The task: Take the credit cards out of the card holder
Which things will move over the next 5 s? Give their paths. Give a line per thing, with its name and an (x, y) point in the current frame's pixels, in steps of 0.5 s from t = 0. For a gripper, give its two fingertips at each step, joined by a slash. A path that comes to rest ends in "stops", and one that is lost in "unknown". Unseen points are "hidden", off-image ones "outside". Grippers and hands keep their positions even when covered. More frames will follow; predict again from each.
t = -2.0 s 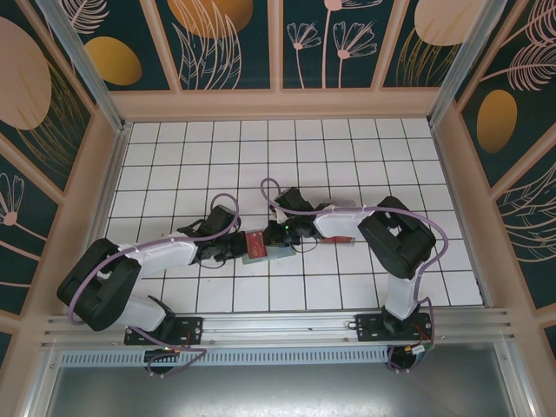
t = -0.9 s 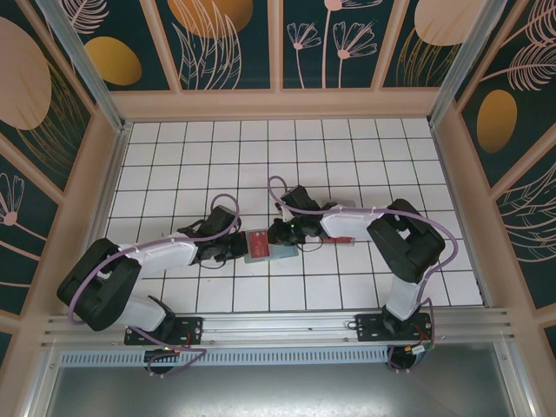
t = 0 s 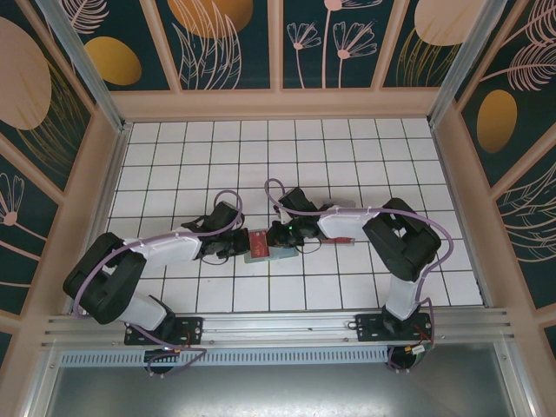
robot's right gripper: (268, 239)/(271, 239) (267, 239)/(270, 240) (268, 240)/(268, 240) (272, 237)/(273, 237) (275, 235)/(278, 236) (279, 235)/(282, 236) (279, 235)/(282, 236) (278, 234)/(282, 235) (273, 237)/(276, 238) stops

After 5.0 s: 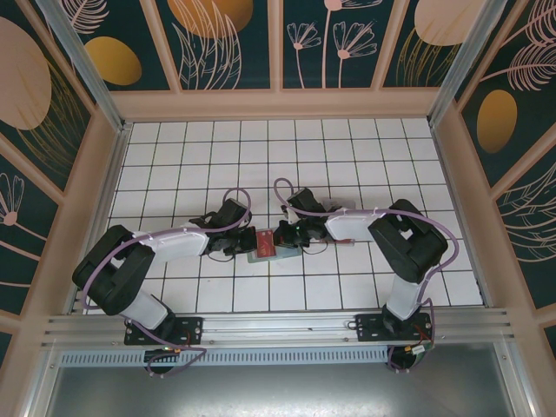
red VIP card: (266, 243) (268, 243) (268, 243) (268, 243) (272, 242) (273, 242) (285, 237) (297, 223) (320, 217) (332, 229) hidden
robot's left gripper: (253, 238)/(253, 238) (253, 238)/(253, 238) (253, 238)/(253, 238) (253, 238)/(253, 238) (253, 238)/(253, 238) (253, 238)/(253, 238) (253, 238)/(253, 238) (249, 234)/(253, 233) (233, 206)/(260, 201) (221, 198)/(248, 191) (218, 198)/(246, 192)
robot's right gripper: (275, 239)/(275, 239) (276, 238)/(278, 239) (277, 238)/(277, 238) (279, 238)/(279, 238) (279, 237)/(283, 238) (278, 238)/(278, 238) (290, 235)/(290, 235) (303, 220)/(303, 220) (327, 199)/(327, 199) (343, 221)/(343, 220) (348, 229)/(349, 229)

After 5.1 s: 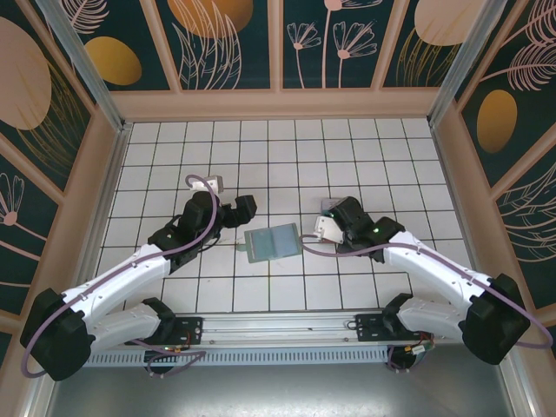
robot's left gripper: (218, 198)/(246, 192) (217, 200)/(245, 194) (217, 201)/(245, 195) (216, 201)/(245, 195) (229, 211)/(250, 206) (243, 230)/(257, 226) (249, 236)/(260, 233) (251, 238)/(262, 236) (247, 238)/(258, 236) (251, 239)/(261, 237) (255, 238)/(270, 236)
robot's right gripper: (347, 228)/(348, 227) (341, 225)/(341, 225) (340, 229)/(342, 223) (339, 215)/(345, 208) (309, 203)/(309, 203) (300, 233)/(300, 233) (300, 239)/(300, 239) stops

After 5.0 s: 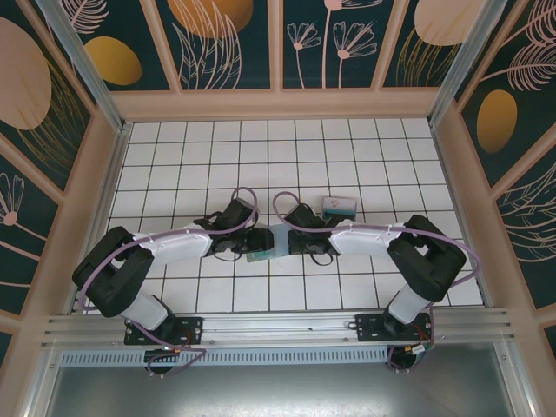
teal card: (263, 243) (263, 243) (265, 243) (266, 243) (266, 243) (266, 243) (267, 243) (268, 243) (273, 241) (278, 239) (298, 229)
robot's left gripper: (255, 238)/(270, 236) (267, 232)/(279, 231) (271, 225)/(279, 224) (252, 235)/(254, 234) (252, 237)/(253, 237) stops
robot's right gripper: (298, 239)/(298, 239) (299, 238)/(299, 238) (302, 235)/(302, 235) (286, 232)/(286, 232) (283, 234)/(284, 235) (278, 236)/(280, 236) (275, 236)/(278, 237) (275, 238)/(275, 238) (279, 237)/(279, 237) (288, 233)/(288, 233) (304, 220)/(304, 220)

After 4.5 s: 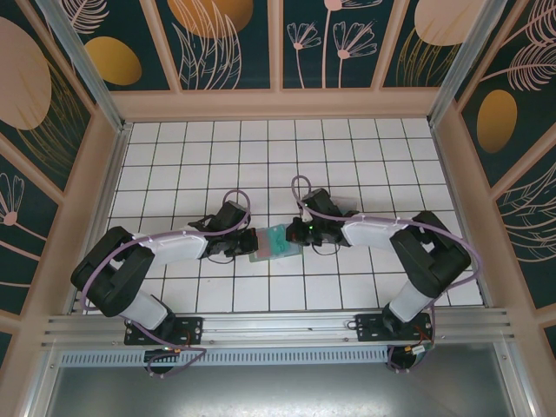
teal card: (278, 239) (298, 229) (318, 220) (334, 214) hidden hidden hidden (339, 215) hidden (339, 215) (339, 215)
robot's left gripper: (254, 239)/(254, 239) (251, 240)/(251, 239) (246, 229)/(261, 227) (243, 222)/(269, 218) (242, 221)/(268, 217) (240, 223)/(267, 219) (239, 224)/(265, 221) (238, 226)/(264, 222) (244, 231)/(261, 226) (248, 234)/(262, 230) (247, 235)/(260, 232)
robot's right gripper: (288, 233)/(288, 233) (303, 221)/(304, 221) (315, 200)/(315, 200) (341, 205)/(341, 205) (344, 214)/(345, 214) (343, 214)/(343, 213) (345, 215)/(351, 204) (333, 188)/(333, 188) (306, 221)/(306, 221) (301, 241)/(301, 241) (297, 241)/(298, 241)

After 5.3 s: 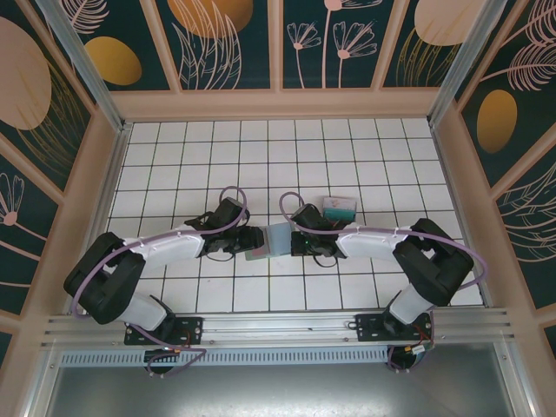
robot's left gripper: (247, 237)/(259, 234) (248, 239)/(261, 236) (257, 237)/(271, 234) (254, 237)/(279, 232) (250, 234)/(276, 230) (251, 232)/(255, 232) (248, 240)/(249, 240) (250, 240)/(250, 240) stops
robot's right gripper: (297, 241)/(298, 241) (297, 241)/(297, 241) (297, 241)/(297, 241) (297, 240)/(297, 240) (298, 239)/(299, 240) (287, 229)/(289, 229) (274, 233)/(276, 233) (271, 233)/(274, 233) (271, 235)/(273, 236) (277, 229)/(280, 230) (291, 231)/(292, 232)

